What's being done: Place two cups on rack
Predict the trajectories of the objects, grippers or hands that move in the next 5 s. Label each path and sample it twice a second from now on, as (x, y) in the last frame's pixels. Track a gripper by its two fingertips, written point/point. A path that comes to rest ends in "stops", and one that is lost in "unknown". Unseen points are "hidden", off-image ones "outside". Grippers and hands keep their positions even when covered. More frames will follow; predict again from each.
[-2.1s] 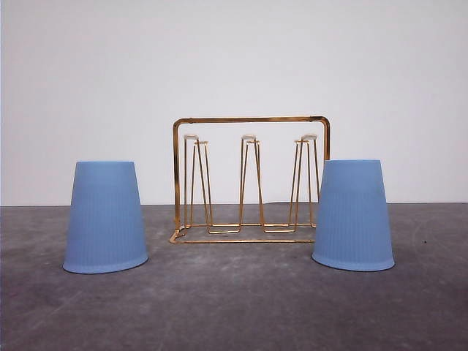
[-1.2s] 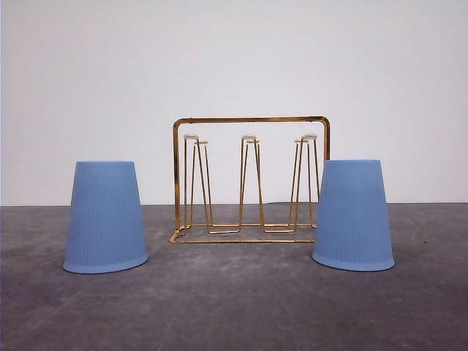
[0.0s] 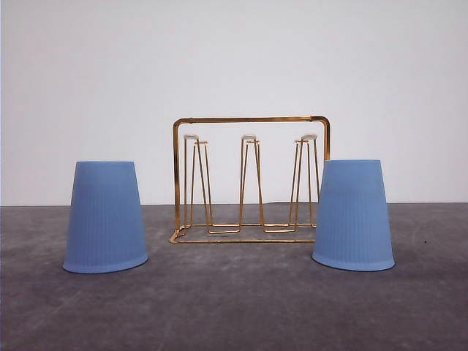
blue ribbed cup: (105, 217) (105, 217) (105, 217) (105, 217) (105, 217) (159, 108) (181, 83) (186, 162) (189, 173) stops
blue ribbed cup: (353, 215) (353, 215) (353, 215) (353, 215) (353, 215) (353, 215) (353, 215) (353, 215) (353, 215) (353, 215) (353, 182)
robot's left gripper: outside (24, 90)/(26, 89) (14, 124)/(55, 109) (94, 145)/(130, 131) (109, 208)/(138, 200) (161, 114)/(182, 104) (182, 69)/(202, 61) (187, 154)/(217, 149) (181, 114)/(211, 106) (119, 55)/(150, 44) (39, 111)/(76, 104)
robot's right gripper: outside (466, 90)/(466, 90) (430, 105)/outside (421, 103)/outside (420, 103)/outside (421, 104)/outside (428, 112)/outside (421, 110)/outside (342, 103)/(388, 124) (312, 183)/(358, 197) (317, 193)/(339, 200)

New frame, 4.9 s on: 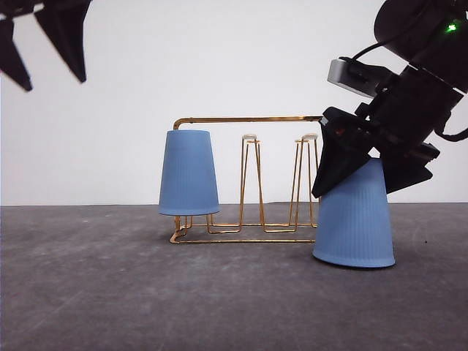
blue ribbed cup: (354, 213) (348, 59) (334, 110) (320, 162) (314, 173) stops
robot's left gripper: (47, 93)/(83, 86) (24, 155)/(63, 150) (29, 153)/(68, 147) (31, 152)/(70, 146) (31, 151)/(69, 145) (32, 150)/(70, 144) (51, 147)/(51, 147) (51, 147)/(51, 147) (37, 122)/(37, 122) outside outside
robot's right gripper: (315, 195)/(337, 202) (312, 43)/(331, 53) (290, 92)/(309, 97) (276, 144)/(310, 151) (322, 56)/(360, 63) (467, 81)/outside outside outside outside outside outside

